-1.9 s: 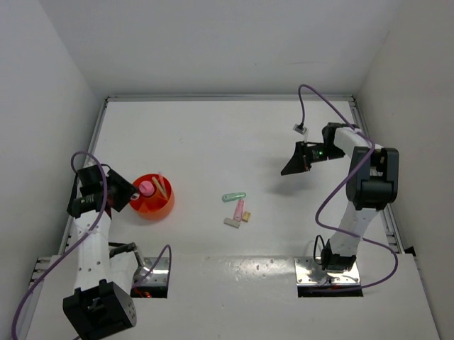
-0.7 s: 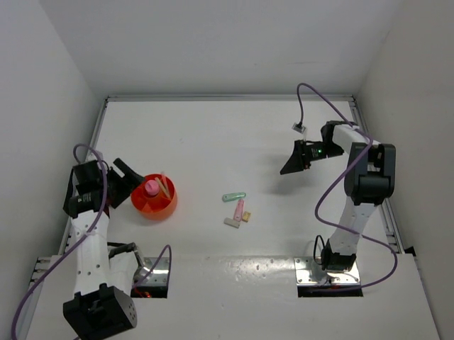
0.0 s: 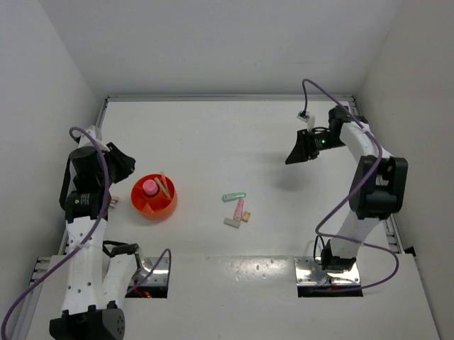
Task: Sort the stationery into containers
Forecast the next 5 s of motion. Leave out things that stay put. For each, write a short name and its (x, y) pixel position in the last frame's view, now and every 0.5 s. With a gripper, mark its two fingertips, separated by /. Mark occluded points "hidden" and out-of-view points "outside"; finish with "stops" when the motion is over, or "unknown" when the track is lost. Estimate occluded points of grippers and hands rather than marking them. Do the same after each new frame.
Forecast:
pink and white mini stapler: (110, 202) hidden (110, 202) (110, 202) (110, 202) (110, 202) (110, 201) (108, 186) (120, 167) (131, 177) (133, 184)
robot's left gripper: (126, 162)/(133, 159) (111, 179)/(133, 164) (107, 193)/(120, 173) (90, 210)/(95, 190) (98, 209)/(102, 191) (101, 204)/(105, 192) (103, 202)/(105, 195) (99, 184)/(103, 176) (111, 160)/(119, 154) (131, 177)/(137, 172) (124, 178)/(130, 172)
robot's right gripper: (286, 163)/(289, 162) (285, 160)/(296, 156) (286, 155)/(293, 153) (285, 155)/(292, 153) (287, 157)/(294, 154) (287, 158)/(294, 155) (287, 159)/(294, 156) (287, 158)/(293, 155) (288, 161)/(288, 161) stops

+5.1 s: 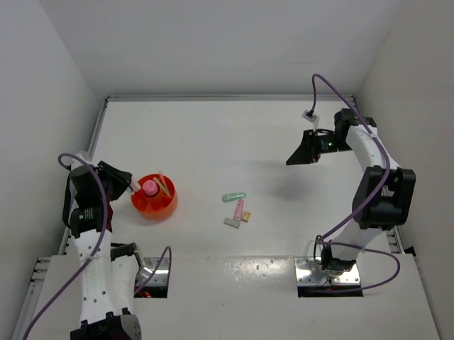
pink and white mini stapler: (132, 186) (130, 194) (132, 199) (134, 200) (136, 200) (137, 200) stops
robot's left gripper: (123, 180)/(128, 173) (119, 190)/(124, 183) (122, 196)/(127, 189) (126, 196)/(131, 189) (127, 196)/(132, 188) (127, 195)/(133, 188) (128, 195)/(134, 188) (129, 197)/(135, 190) stops

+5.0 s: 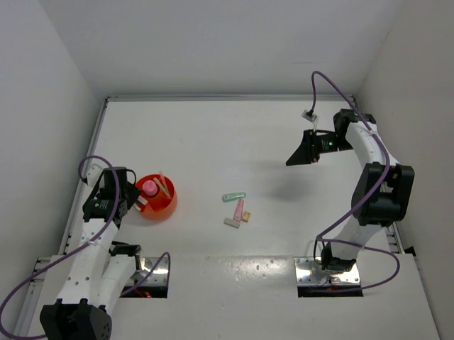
robot's left gripper: (128, 199)/(135, 190) (127, 200)/(135, 190) (123, 194)/(129, 185) (128, 190)/(128, 190) (136, 196)/(136, 196) (140, 199)/(140, 199) (142, 201)/(142, 201) (142, 202)/(142, 202) (142, 202)/(142, 202) (142, 202)/(142, 202) (137, 198)/(137, 198)

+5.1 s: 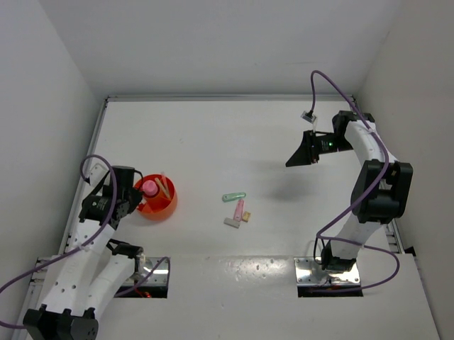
robot's left gripper: (136, 197)/(136, 197) (137, 200)/(137, 200) (139, 202)/(139, 202) (138, 190)/(138, 190) (127, 192)/(140, 176) (125, 187)/(134, 176) (128, 187)/(130, 184) (121, 187)/(126, 180) (122, 163)/(144, 154) (152, 162)/(163, 163) (128, 164)/(146, 163)
robot's right gripper: (286, 165)/(287, 164) (286, 165)/(287, 164) (286, 165)/(287, 165) (286, 165)/(287, 165) (286, 165)/(287, 165) (286, 166)/(287, 165) (286, 167)/(287, 166) (285, 168)/(288, 165) (279, 171)/(282, 167) (244, 184)/(244, 170) (230, 196)/(228, 190)

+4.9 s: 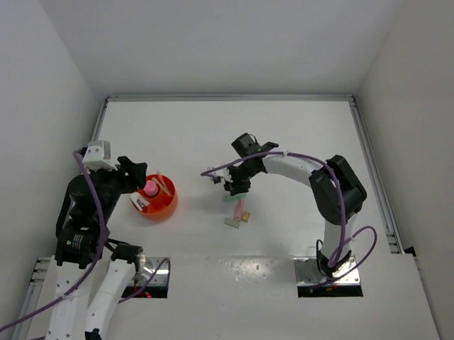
green utility cutter: (234, 196) (234, 196) (233, 196) (211, 183) (180, 201) (169, 202) (163, 200) (162, 205) (161, 209) stops
robot's left gripper: (128, 164)/(146, 162) (126, 165)/(144, 163) (125, 165)/(144, 163) (125, 166)/(144, 163) (117, 167)/(136, 163) (109, 171)/(127, 164) (109, 171)/(127, 164) (110, 172)/(127, 165) (111, 171)/(128, 165) (118, 165)/(135, 161) (121, 165)/(137, 161)
robot's right gripper: (231, 194)/(229, 188) (229, 206)/(225, 196) (226, 202)/(225, 198) (203, 189)/(202, 184) (171, 202)/(168, 198) (160, 206)/(156, 203) (157, 205)/(153, 201) (158, 205)/(153, 200) (163, 201)/(163, 201) (238, 210)/(229, 203) (245, 198)/(236, 193)

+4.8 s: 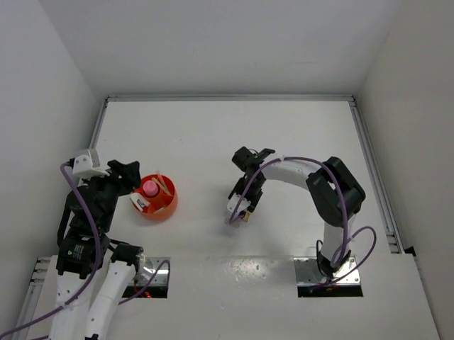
pink utility cutter: hidden hidden hidden hidden hidden hidden (172, 180) (168, 192) (163, 192) (161, 196) (160, 199)
robot's right gripper: (248, 203)/(239, 197) (249, 201)/(240, 197) (250, 204)/(240, 200) (245, 209)/(235, 205) (243, 218)/(239, 217) (219, 198)/(216, 195) (166, 178)/(165, 175) (167, 196)/(164, 194) (160, 192)/(157, 190) (155, 191)/(153, 188) (158, 199)/(155, 196)

